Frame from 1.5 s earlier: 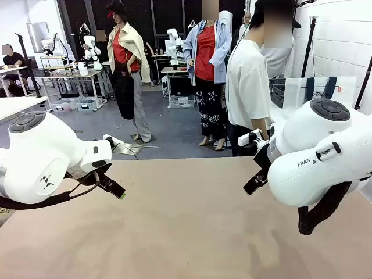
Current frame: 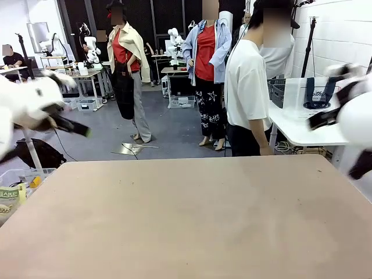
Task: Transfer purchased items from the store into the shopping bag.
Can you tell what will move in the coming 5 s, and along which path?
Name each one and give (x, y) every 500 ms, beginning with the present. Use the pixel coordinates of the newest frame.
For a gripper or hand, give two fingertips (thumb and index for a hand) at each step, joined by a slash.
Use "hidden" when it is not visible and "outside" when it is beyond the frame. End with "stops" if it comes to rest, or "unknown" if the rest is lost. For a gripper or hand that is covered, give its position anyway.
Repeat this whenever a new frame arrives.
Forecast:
translucent shopping bag with navy handles: (319, 99) (319, 99) (319, 99) (319, 99) (319, 99) (311, 96) (293, 96) (270, 98) (248, 101) (218, 114) (195, 148)
hand on the left: (272, 162)/(269, 166) (273, 144)/(268, 149) (274, 126)/(267, 132) (283, 104)/(288, 107) (289, 99)/(299, 102) (282, 100)/(290, 102) (263, 102)/(271, 104) (240, 106)/(247, 108) (216, 110)/(224, 113) (202, 121)/(206, 125) (198, 136)/(193, 141)
hand on the right: outside outside outside outside outside outside outside outside (244, 148)/(248, 152) (251, 158)/(254, 163) outside
robot's left gripper: (85, 133)/(60, 125) outside outside stops
robot's right gripper: (348, 122)/(318, 126) outside outside outside stops

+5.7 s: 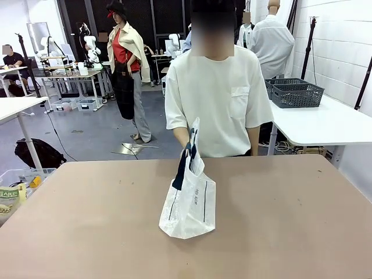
hand on the left: (193, 152)/(187, 159) (185, 155)/(181, 161) (174, 166)/(171, 171) (175, 166)/(171, 171) (175, 166)/(172, 171) (185, 164)/(183, 169) (221, 156)/(219, 162) outside outside outside outside
hand on the right: outside outside outside outside outside (238, 157)/(242, 162) (237, 148)/(240, 152) outside outside outside outside
robot's left gripper: outside outside outside (60, 98)/(35, 93) (139, 96)/(119, 93) (140, 96)/(120, 93) (174, 107)/(155, 105) (189, 124)/(170, 122) (193, 124)/(175, 123) (199, 128)/(182, 127) (198, 131)/(181, 129)
robot's right gripper: outside outside outside outside/(365, 107) (323, 109)/(296, 114) (323, 108)/(296, 113) (268, 124)/(241, 128) (238, 137)/(211, 139) (224, 154)/(197, 155) stops

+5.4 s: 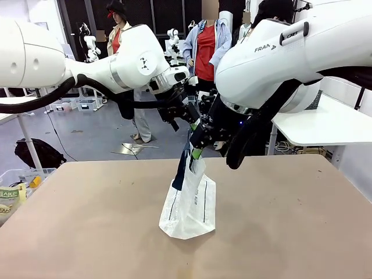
translucent shopping bag with navy handles: (188, 187) (188, 187) (188, 187) (189, 185) (192, 181) (190, 174) (182, 170) (177, 176) (177, 182) stops
dark gray plastic basket: (295, 96) (293, 98) (290, 100) (285, 103) (276, 109) (264, 119) (255, 127) (257, 143) (258, 161) (255, 176) (256, 180)
brown spiral notebook: hidden hidden hidden hidden hidden hidden hidden (260, 146) (259, 159) (256, 175) (257, 178)
hand on the left: outside outside outside outside outside outside (223, 105)/(226, 115) (228, 119)/(229, 128) outside outside outside
hand on the right: outside outside outside outside outside outside outside (282, 123)/(286, 128) (276, 131)/(281, 138) (269, 142)/(276, 149) (270, 144)/(277, 152)
robot's left gripper: (196, 132)/(179, 131) (195, 133)/(178, 132) (194, 134)/(177, 133) (191, 137)/(182, 136) (186, 137)/(185, 137) (168, 133)/(168, 133) (127, 140)/(126, 140) (122, 144)/(122, 144) (136, 145)/(136, 145) stops
robot's right gripper: (221, 156)/(195, 157) (221, 157)/(195, 158) (218, 160)/(193, 162) (210, 163)/(200, 164) (207, 163)/(206, 163) (218, 158)/(218, 158) (234, 151)/(233, 151) (230, 160)/(229, 160) (221, 167)/(221, 167) stops

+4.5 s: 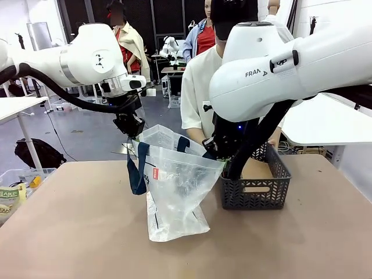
brown spiral notebook: (256, 175) (257, 178) (257, 178) (257, 178) (258, 165) (259, 152) (260, 139) (207, 133) hidden hidden hidden
hand on the right: (269, 142)/(276, 149) (270, 144)/(277, 152) (270, 144)/(277, 152) (270, 144)/(277, 152) outside outside outside (270, 144)/(281, 155) stops

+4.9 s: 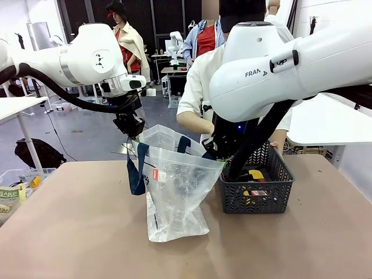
black and yellow hand tool: (246, 186) (246, 186) (245, 186) (243, 183) (242, 180) (246, 157) (199, 129) (174, 139) hidden hidden hidden
hand on the left: outside (246, 173)/(242, 182) (251, 176)/(243, 185) (251, 180)/(243, 189) (249, 179)/(248, 192) (256, 155)/(249, 161) (210, 126)/(199, 128) (193, 133)/(169, 139) (185, 144)/(176, 148) outside (267, 177)/(254, 184)

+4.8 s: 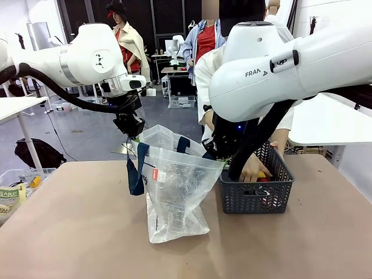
red and black hand tool: (261, 181) hidden hidden hidden (176, 137) hidden hidden hidden hidden hidden hidden
hand on the left: (271, 176)/(253, 183) (261, 179)/(255, 185) (234, 166)/(227, 173) (208, 153)/(199, 161) (181, 140)/(171, 149) (198, 137)/(188, 146) outside outside (265, 170)/(260, 178) (269, 178)/(260, 181) (269, 189)/(262, 196)

